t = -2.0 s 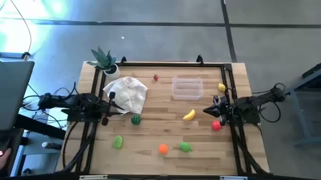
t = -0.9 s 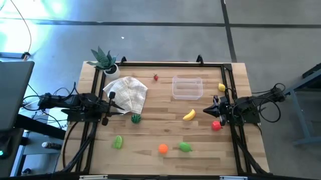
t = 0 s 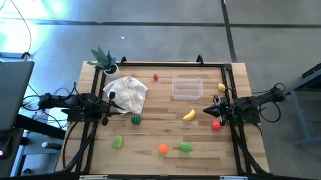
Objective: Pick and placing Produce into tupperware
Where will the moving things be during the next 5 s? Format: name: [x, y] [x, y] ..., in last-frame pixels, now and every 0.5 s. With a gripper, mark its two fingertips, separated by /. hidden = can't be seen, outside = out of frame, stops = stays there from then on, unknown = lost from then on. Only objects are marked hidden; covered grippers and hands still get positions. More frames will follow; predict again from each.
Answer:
clear plastic tupperware: [188, 88] [188, 88] [188, 88] [188, 88] [188, 88] [188, 88] [188, 88] [188, 88] [186, 89] [179, 96] [172, 103]
robot's left gripper: [125, 111]/[124, 114] [125, 109]/[124, 112] [118, 93]/[118, 96] [99, 83]/[99, 87] [107, 80]/[107, 83] [124, 83]/[124, 87] [140, 83]/[140, 87] stops
robot's right gripper: [203, 111]/[203, 111] [205, 98]/[205, 98] [213, 87]/[213, 87] [221, 86]/[221, 86] [230, 73]/[230, 73] [222, 71]/[222, 71] [187, 82]/[187, 82] [184, 82]/[184, 82] [178, 97]/[178, 97] [168, 109]/[168, 109] [160, 120]/[160, 120]

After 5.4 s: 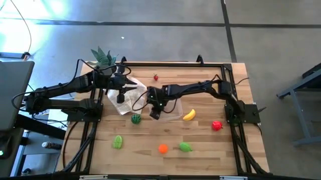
robot's left gripper: [137, 84]/[137, 87] [137, 84]/[137, 87] [137, 84]/[137, 87] [137, 84]/[137, 87] [131, 84]/[131, 87] [121, 81]/[121, 84] stops
robot's right gripper: [153, 115]/[153, 115] [154, 105]/[154, 105] [155, 101]/[155, 101] [155, 104]/[155, 104] [157, 96]/[157, 96] [171, 90]/[171, 90] [190, 93]/[190, 93] [201, 87]/[201, 87] [209, 81]/[209, 81] [220, 81]/[220, 81] [223, 81]/[223, 81]

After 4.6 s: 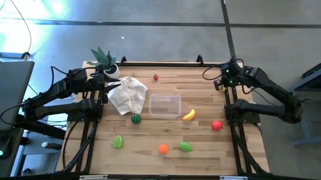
robot's left gripper: [121, 81]/[121, 84] [121, 80]/[121, 83] [121, 92]/[120, 96] [120, 89]/[120, 92] stops
robot's right gripper: [222, 82]/[222, 82] [223, 81]/[223, 81] [224, 81]/[224, 81] [229, 82]/[231, 82] [227, 91]/[231, 90] [223, 87]/[227, 86] [222, 87]/[226, 87] [223, 86]/[227, 86] [220, 87]/[227, 86] [218, 88]/[226, 88] [216, 89]/[225, 88]

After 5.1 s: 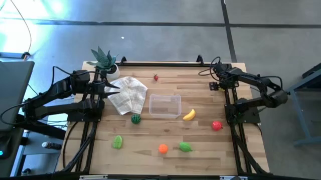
yellow toy lemon: [222, 87] [222, 87] [221, 85] [215, 79] [203, 69] [189, 72] [171, 90] hidden hidden hidden hidden
robot's right gripper: [216, 89]/[225, 88] [218, 89]/[224, 88] [218, 89]/[224, 88] [213, 84]/[218, 84] [201, 74]/[206, 73] [185, 69]/[188, 65] [168, 94]/[170, 88] [171, 108]/[171, 103] stops

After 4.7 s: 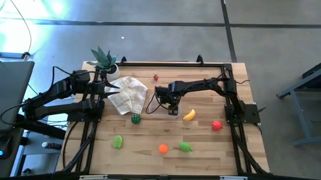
robot's right gripper: [172, 109]/[173, 103] [173, 108]/[174, 102] [172, 110]/[173, 103] [172, 110]/[173, 103] [171, 108]/[172, 100] [170, 101]/[171, 94] [175, 94]/[178, 87] [186, 92]/[191, 86] [205, 105]/[212, 102] [213, 111]/[220, 110] [217, 116]/[224, 113]

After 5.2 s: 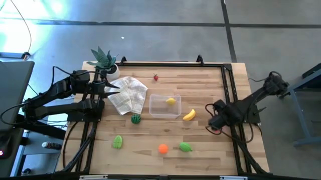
robot's right gripper: [220, 118]/[226, 115] [219, 123]/[225, 119] [219, 124]/[225, 121] [218, 125]/[225, 120] [217, 126]/[226, 120] [214, 129]/[223, 122] [212, 129]/[221, 122] stops

